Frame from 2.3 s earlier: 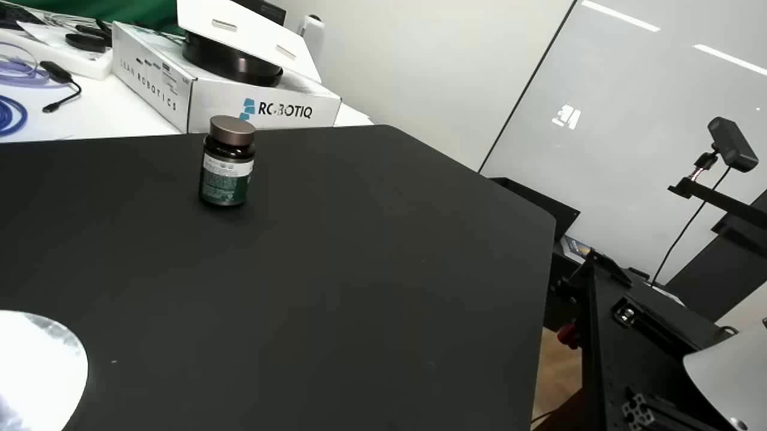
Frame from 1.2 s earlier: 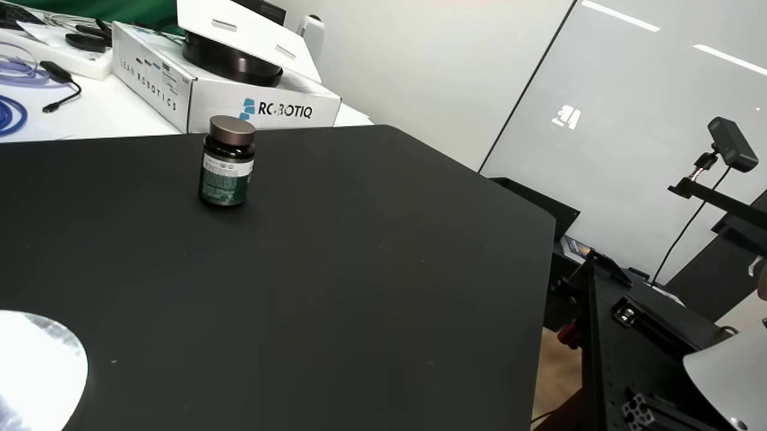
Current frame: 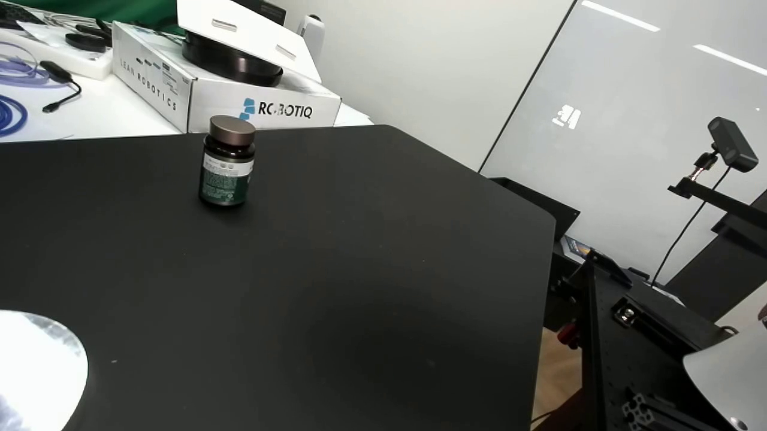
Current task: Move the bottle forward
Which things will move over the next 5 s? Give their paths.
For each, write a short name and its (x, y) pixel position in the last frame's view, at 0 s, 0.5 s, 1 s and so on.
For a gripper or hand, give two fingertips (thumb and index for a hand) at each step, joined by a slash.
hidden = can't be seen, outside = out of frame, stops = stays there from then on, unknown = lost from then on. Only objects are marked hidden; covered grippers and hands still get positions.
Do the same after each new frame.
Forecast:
dark bottle with green label: (228, 162) (228, 162) (228, 162) (228, 162) (228, 162) (228, 162) (228, 162) (228, 162) (235, 154) (246, 141) (256, 129)
human hand: outside outside outside (759, 271)/(752, 260) (754, 275)/(746, 265) (743, 274)/(733, 264) (743, 277)/(733, 267) (744, 278)/(734, 269) outside outside outside
gripper: outside outside (314, 17)/(278, 10) (280, 48)/(240, 47) (282, 69)/(243, 71) (283, 109)/(247, 119) (273, 119)/(239, 130) (255, 119)/(218, 132) (241, 121)/(209, 133) (238, 123)/(214, 131) (263, 88)/(240, 93)

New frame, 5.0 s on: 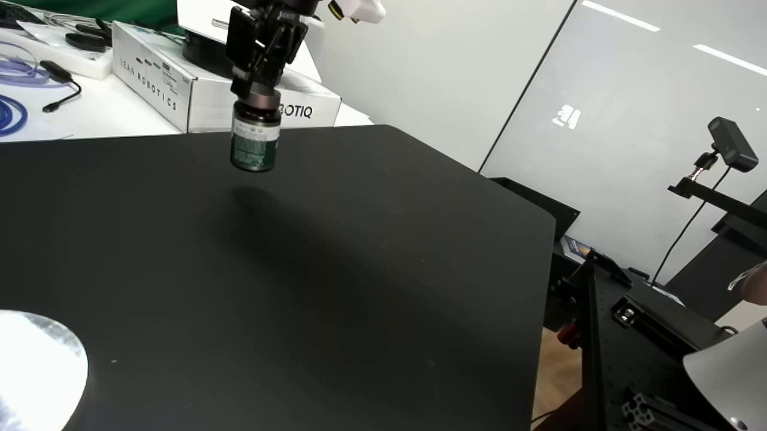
dark bottle with green label: (256, 129) (325, 126) (394, 124) (444, 153) (473, 164) (478, 168) (482, 175) (480, 187) (474, 194) (469, 203) (469, 205)
human hand: outside outside outside (751, 260)/(739, 272) (730, 259)/(720, 273) (738, 259)/(727, 272) (740, 261)/(728, 274) (728, 267)/(716, 282) (722, 271)/(710, 285) (720, 274)/(708, 287) (729, 262)/(716, 278)
gripper: (263, 88)/(240, 93) (317, 50)/(299, 53) (396, 79)/(386, 85) (448, 116)/(444, 124) (480, 132)/(475, 138) (491, 140)/(486, 145) (491, 142)/(486, 146) (488, 157)/(482, 162) (482, 166)/(476, 172) (479, 173)/(472, 180) (477, 176)/(470, 183)

